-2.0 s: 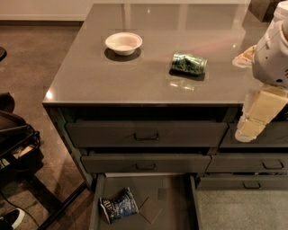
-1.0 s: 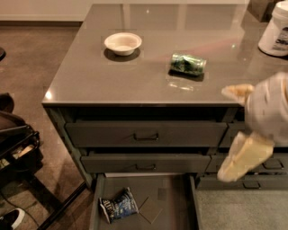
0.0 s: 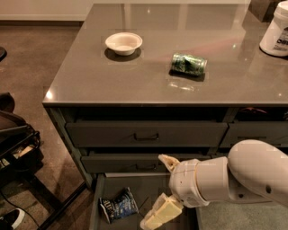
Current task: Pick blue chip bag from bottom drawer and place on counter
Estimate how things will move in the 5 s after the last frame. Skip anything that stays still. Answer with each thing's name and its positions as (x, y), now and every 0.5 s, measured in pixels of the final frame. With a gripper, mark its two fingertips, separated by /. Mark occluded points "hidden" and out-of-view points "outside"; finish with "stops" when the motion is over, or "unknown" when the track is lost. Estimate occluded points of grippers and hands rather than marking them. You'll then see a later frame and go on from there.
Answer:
robot gripper: (159, 156)/(143, 226) (157, 162)/(141, 227) (152, 180)/(135, 228) (153, 180)/(137, 228) (153, 181)/(138, 228) (150, 168)/(139, 221) (143, 150)/(138, 197) (142, 152)/(136, 198) (137, 158)/(127, 202) (133, 166)/(118, 206) (128, 173)/(112, 211)

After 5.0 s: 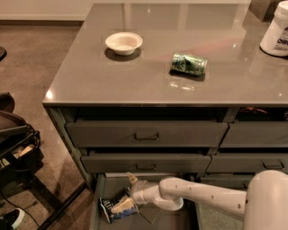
blue chip bag: (119, 206) (119, 206) (119, 206) (119, 206) (118, 206) (117, 203) (115, 202) (115, 203) (116, 205) (127, 195) (133, 192)
robot gripper: (128, 173)/(112, 211) (129, 176)/(112, 212) (131, 183)/(115, 217) (134, 190)/(116, 222) (134, 194)/(115, 224) (130, 193)/(116, 215) (125, 195)/(118, 208) (123, 199)/(119, 208) (124, 202)/(120, 210) (135, 193)/(131, 201) (142, 190)/(137, 198)

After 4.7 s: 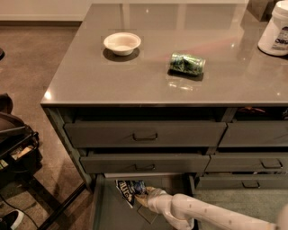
blue chip bag: (132, 191) (134, 193) (136, 193) (138, 194) (139, 197) (142, 196) (144, 187) (143, 172) (137, 151) (130, 130) (125, 119)
robot gripper: (140, 189)/(135, 197) (143, 191)/(138, 199) (145, 190)/(140, 199) (147, 190)/(142, 200) (150, 194)/(144, 204) (153, 192)/(147, 203) (155, 183)/(150, 194) (156, 167)/(151, 179) (152, 143)/(146, 158) (146, 118)/(139, 136) (142, 104)/(136, 125)

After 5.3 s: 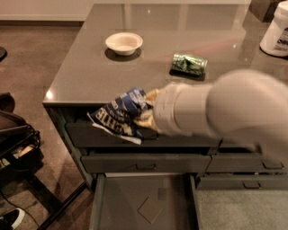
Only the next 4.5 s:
blue chip bag: (123, 115) (122, 100) (122, 95) (121, 91) (121, 82) (121, 66) (119, 45) (118, 49) (120, 63) (122, 73)
robot gripper: (140, 100)/(134, 120) (136, 84)/(132, 104) (132, 77)/(132, 99) (132, 74)/(131, 95) (133, 63)/(132, 84) (133, 47)/(132, 68) (130, 26)/(130, 47) (130, 31)/(129, 52) (128, 36)/(128, 58) (126, 37)/(128, 61)

